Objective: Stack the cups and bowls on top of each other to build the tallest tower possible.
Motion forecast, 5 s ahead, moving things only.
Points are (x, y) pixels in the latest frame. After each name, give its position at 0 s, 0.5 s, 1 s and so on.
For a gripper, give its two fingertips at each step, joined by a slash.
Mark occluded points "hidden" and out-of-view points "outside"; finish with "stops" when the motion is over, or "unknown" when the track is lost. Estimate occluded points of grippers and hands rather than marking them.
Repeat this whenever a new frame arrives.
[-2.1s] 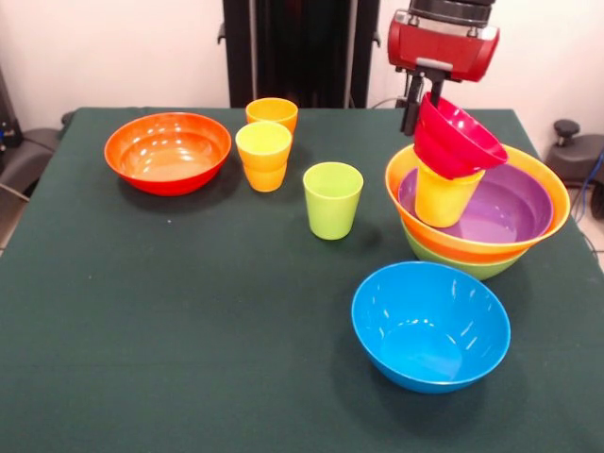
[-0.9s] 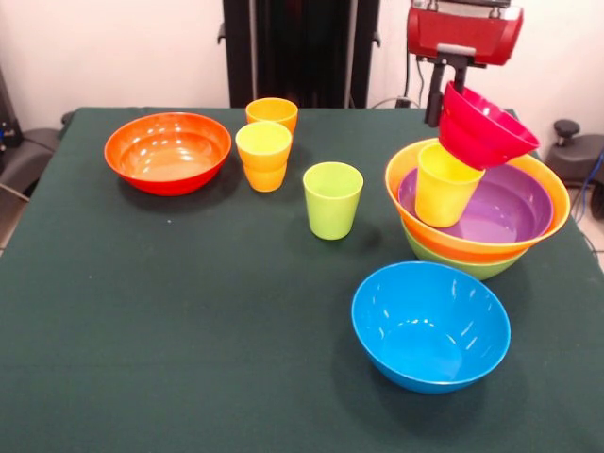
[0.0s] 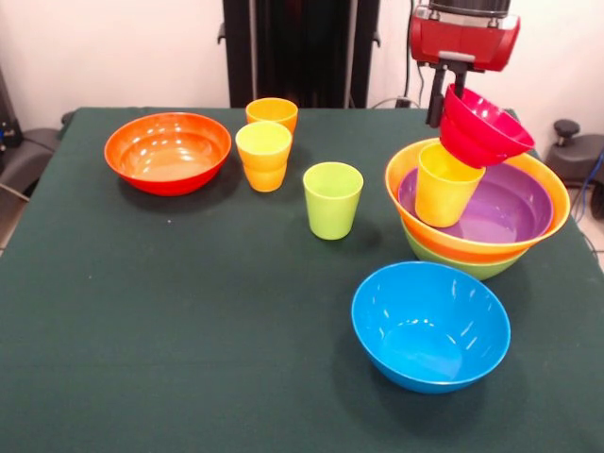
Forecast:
small red bowl: (484, 127) (481, 126) (479, 132) (470, 147) (463, 153) (463, 153) (457, 146) (456, 145) (457, 142) (444, 132) (438, 126)
gripper: (444, 128)/(444, 128) (443, 127)/(443, 127) (441, 131)/(441, 131) (430, 152)/(430, 152) (425, 154)/(425, 154) (428, 155)/(420, 153) (436, 154)/(403, 147) (428, 153)/(396, 145) (449, 132)/(415, 126) (484, 98)/(445, 95) (483, 51)/(443, 48)

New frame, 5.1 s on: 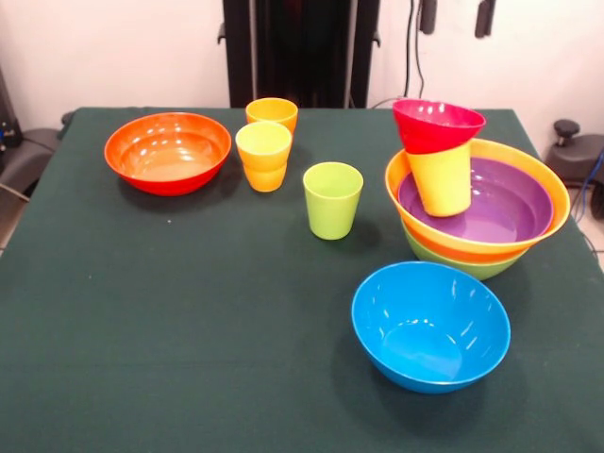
gripper: (478, 38)/(437, 35) outside outside (375, 75)/(339, 68) (348, 149)/(314, 141) (348, 165)/(316, 157) (350, 170)/(318, 162) (340, 172)/(308, 165) (336, 175)/(304, 168) stops

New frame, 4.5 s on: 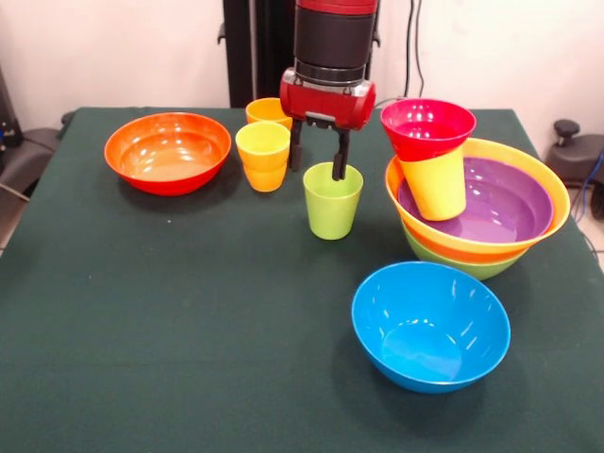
gripper: (336, 180)/(304, 173) (334, 178)/(302, 171) (324, 144)/(289, 137) (317, 145)/(282, 138) (308, 168)/(274, 160) (316, 203)/(280, 194) (337, 230)/(298, 221) (380, 266)/(338, 258) (405, 297)/(363, 289) (399, 311)/(359, 302) (388, 313)/(349, 304)

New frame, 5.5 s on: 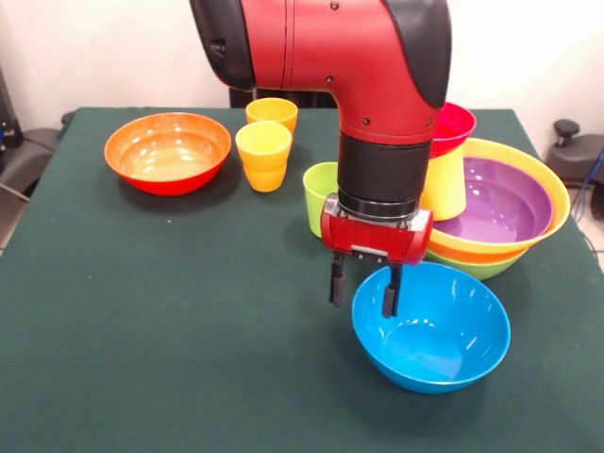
blue bowl: (430, 327) (430, 327) (429, 326) (429, 327) (426, 328) (422, 332) (405, 304) (359, 236) (290, 140) (259, 52) (331, 0)
gripper: (386, 316)/(348, 308) (382, 324)/(345, 316) (378, 326)/(343, 317) (380, 334)/(345, 325) (373, 335)/(353, 330) (364, 334)/(360, 333) (355, 318)/(355, 317) (292, 230)/(292, 230) (224, 133)/(224, 133) (174, 24)/(174, 24) outside

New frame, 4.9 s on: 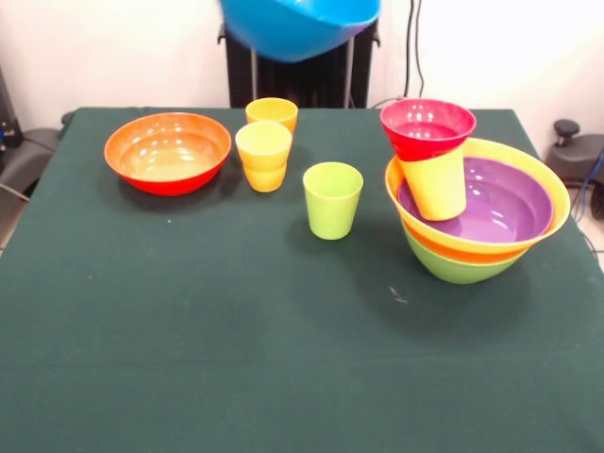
small red bowl: (428, 129) (428, 129) (428, 129) (428, 129) (428, 129) (428, 129) (428, 129) (428, 129) (438, 126) (444, 125) (445, 126)
blue bowl: (294, 0) (415, 0) (482, 0) (489, 8) (469, 26) (440, 51) (435, 63) (429, 68) (439, 73) (447, 77) (451, 79)
gripper: outside outside outside outside (401, 23)/(401, 23) (380, 49)/(380, 49) (379, 60)/(379, 60) (378, 68)/(378, 68) (390, 75)/(390, 75) (395, 76)/(395, 76) (397, 80)/(397, 80)

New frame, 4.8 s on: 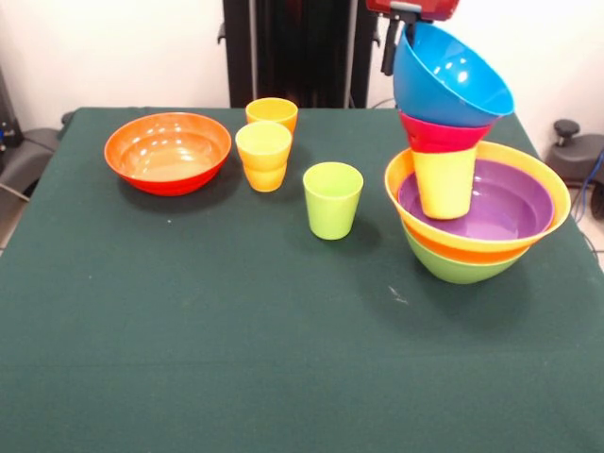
small red bowl: (445, 126) (446, 132) (448, 154) (440, 174) (419, 179) (417, 178) (434, 176) (451, 176) (453, 178) (455, 178) (463, 171)
yellow cup: (444, 177) (444, 184) (446, 194) (443, 201) (433, 202) (433, 201) (441, 201) (449, 200) (451, 200) (453, 200) (457, 195)
blue bowl: (450, 77) (454, 88) (463, 114) (448, 141) (404, 157) (401, 155) (435, 151) (469, 146) (473, 147) (474, 149) (484, 137)
gripper: (397, 79)/(397, 79) (401, 96)/(401, 96) (410, 133)/(409, 133) (412, 163)/(378, 159) (399, 165)/(365, 160) (403, 162)/(369, 157) (417, 155)/(396, 152) (426, 146)/(422, 145) (428, 147)/(424, 147) (433, 144)/(429, 144) (450, 129)/(446, 129)

